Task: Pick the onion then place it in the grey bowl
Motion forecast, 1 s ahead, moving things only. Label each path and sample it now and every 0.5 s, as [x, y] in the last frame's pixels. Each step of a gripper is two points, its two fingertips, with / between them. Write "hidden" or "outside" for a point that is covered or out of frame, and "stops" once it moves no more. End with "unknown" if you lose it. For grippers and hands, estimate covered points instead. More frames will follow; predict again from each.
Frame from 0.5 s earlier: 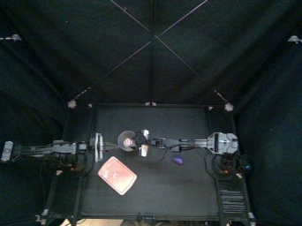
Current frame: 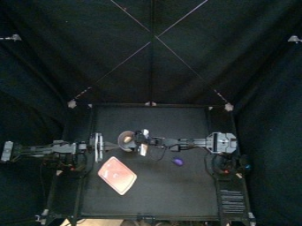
small pale onion: [127, 140] [129, 146] [127, 146]
right gripper: [126, 136]/[125, 148] [137, 139]/[136, 152] [146, 150]/[145, 162]

